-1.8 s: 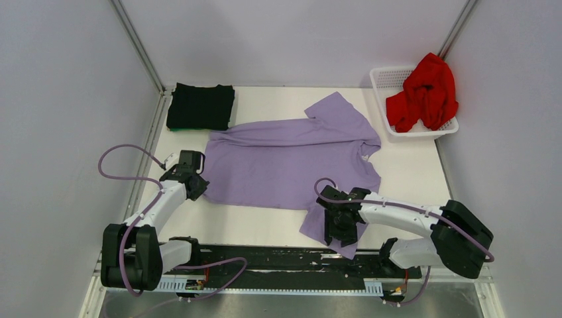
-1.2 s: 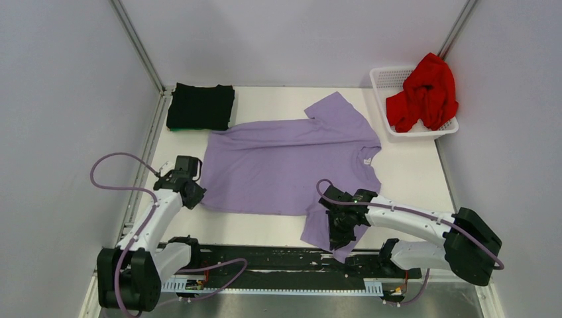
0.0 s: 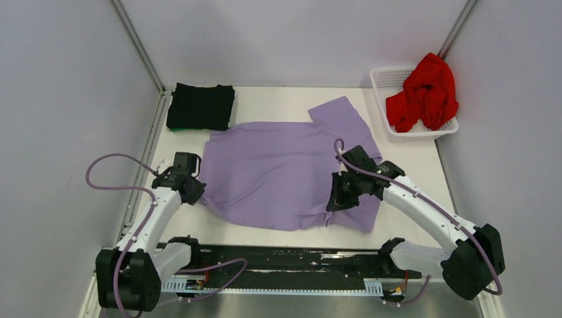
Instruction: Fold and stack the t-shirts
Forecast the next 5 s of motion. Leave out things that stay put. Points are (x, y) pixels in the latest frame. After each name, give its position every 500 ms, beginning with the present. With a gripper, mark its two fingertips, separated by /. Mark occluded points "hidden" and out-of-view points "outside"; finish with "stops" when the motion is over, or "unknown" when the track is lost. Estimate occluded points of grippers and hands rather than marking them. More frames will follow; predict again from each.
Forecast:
purple t-shirt: (294, 171) (294, 162) (294, 159) stops
robot's left gripper: (199, 195)/(199, 195) (201, 179)/(201, 179) (199, 171)/(199, 171) (200, 167)/(200, 167) (191, 171)/(206, 153) (207, 168)/(223, 152) (215, 181)/(231, 166) (212, 179)/(229, 164) (209, 180)/(226, 165) stops
robot's right gripper: (327, 210)/(328, 210) (338, 175)/(339, 175) (342, 153)/(343, 153) (342, 150)/(343, 150) (337, 130)/(350, 127) (322, 154)/(344, 155) (327, 161)/(338, 160) (331, 156)/(332, 156) (341, 142)/(341, 142) (341, 131)/(362, 119) (337, 134)/(363, 138)

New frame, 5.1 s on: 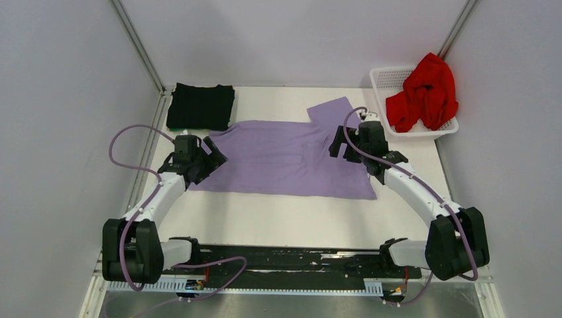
purple t-shirt: (291, 156) (291, 157) (298, 174) (301, 182) (302, 185) stops
robot's left gripper: (209, 173)/(226, 159) (223, 173)/(240, 161) (229, 206)/(248, 195) (229, 219)/(247, 207) (227, 215)/(248, 205) (218, 170)/(239, 158) (213, 149)/(231, 141) (215, 148)/(228, 143) (222, 148)/(230, 146) (224, 150)/(224, 150) (224, 152)/(224, 152)
robot's right gripper: (330, 148)/(354, 153) (327, 172)/(350, 179) (346, 192)/(370, 204) (350, 202)/(373, 215) (356, 201)/(381, 213) (344, 165)/(368, 174) (340, 168)/(364, 174) (340, 169)/(365, 176) (342, 169)/(367, 176) (344, 169)/(369, 176) (340, 122)/(362, 129)

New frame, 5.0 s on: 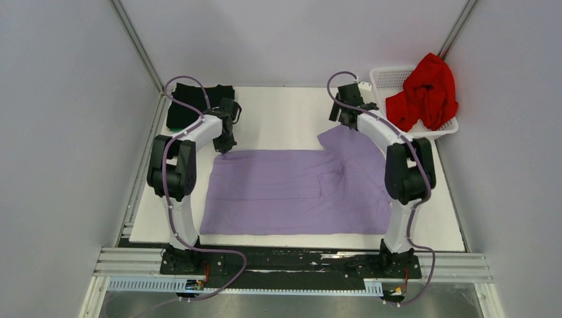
purple t-shirt: (303, 187) (303, 187) (303, 187) (303, 188) (303, 190) (302, 195) (301, 201) stops
robot's left gripper: (224, 152)/(224, 152) (226, 152)/(226, 152) (226, 151)/(226, 151) (227, 150)/(227, 150) (227, 155)/(227, 155) (222, 164)/(222, 164) (219, 176)/(219, 176) (218, 183)/(218, 183) (199, 192)/(219, 184) (230, 172)/(252, 165) (231, 182)/(253, 176)
robot's right gripper: (340, 118)/(362, 125) (343, 118)/(360, 121) (348, 124)/(359, 127) (354, 128)/(355, 129) (360, 138)/(361, 138) (364, 155)/(364, 155) (373, 182)/(373, 182) (372, 187)/(373, 187) (368, 209)/(387, 213) (343, 180)/(370, 193) (353, 201)/(375, 218)

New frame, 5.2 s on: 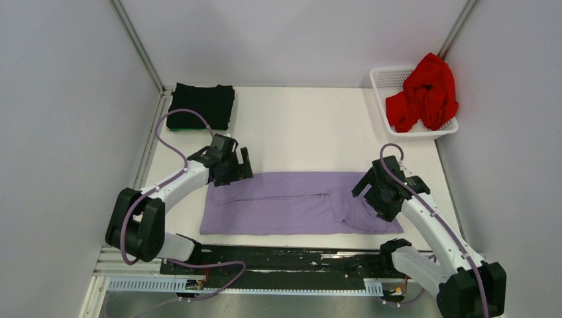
purple t-shirt: (301, 203) (302, 201) (302, 188) (310, 173) (315, 169) (313, 168) (313, 168) (313, 168) (313, 168) (313, 165) (313, 154)
robot's left gripper: (231, 182)/(252, 176) (232, 188)/(254, 182) (234, 201)/(254, 194) (275, 211)/(294, 210) (302, 220)/(321, 225) (273, 224)/(294, 231) (268, 233)/(287, 237) (279, 235)/(286, 237) (282, 237)/(282, 237) (278, 238)/(278, 238) (289, 202)/(289, 202)
robot's right gripper: (355, 196)/(377, 214) (346, 184)/(366, 201) (336, 143)/(354, 159) (312, 102)/(325, 115) (292, 95)/(306, 104) (315, 86)/(336, 92) (333, 189)/(352, 200) (333, 214)/(353, 227) (334, 242)/(347, 249) (337, 242)/(338, 242) (330, 207)/(330, 207)

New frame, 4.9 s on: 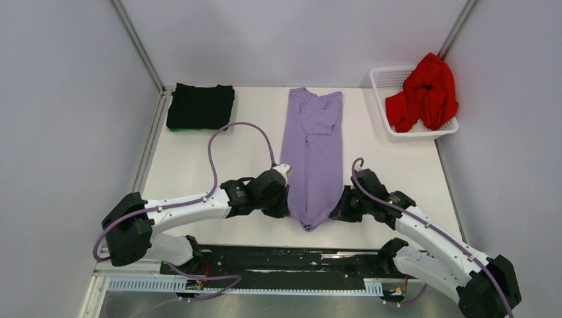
purple t-shirt: (313, 156) (313, 146) (313, 140) (313, 139) (313, 139) (313, 139) (313, 139) (312, 141) (302, 166) (295, 166) (295, 159)
robot's left gripper: (288, 212)/(288, 212) (287, 170)/(287, 170) (289, 149)/(289, 149) (284, 143)/(293, 144) (269, 143)/(290, 143) (272, 173)/(286, 171) (282, 178)/(284, 178) (284, 178)/(284, 178) (271, 202)/(271, 202) (260, 198)/(260, 198) (257, 158)/(257, 158)
robot's right gripper: (330, 216)/(331, 216) (336, 173)/(336, 173) (337, 153)/(337, 154) (334, 146)/(337, 147) (333, 137)/(351, 150) (334, 169)/(351, 183) (336, 172)/(348, 182) (335, 184)/(336, 185) (326, 212)/(326, 212) (323, 201)/(323, 201) (328, 163)/(329, 163)

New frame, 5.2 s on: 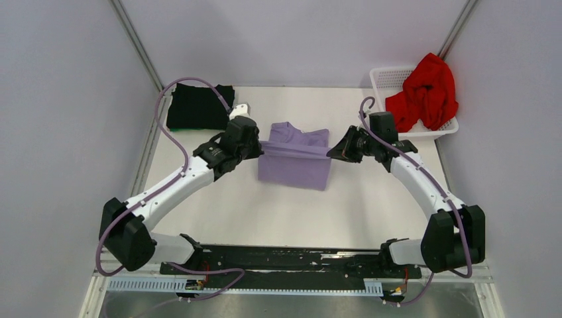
purple t-shirt: (295, 157) (295, 156) (295, 155) (294, 154) (294, 154) (295, 170) (296, 185) (297, 187) (291, 176) (265, 144) (244, 119)
robot's left gripper: (259, 145)/(259, 145) (262, 133)/(262, 133) (251, 127)/(270, 122) (263, 130)/(281, 124) (273, 131)/(289, 122) (269, 150)/(285, 142) (259, 166)/(279, 161) (262, 181)/(281, 178) (283, 177)/(283, 177) (249, 131)/(249, 131) (227, 94)/(227, 94)
robot's right gripper: (329, 154)/(330, 154) (329, 140)/(329, 140) (324, 124)/(336, 134) (313, 129)/(327, 139) (308, 125)/(321, 136) (307, 140)/(320, 151) (314, 150)/(332, 159) (335, 155)/(355, 166) (344, 155)/(365, 166) (348, 155)/(370, 166) (349, 159)/(372, 170)

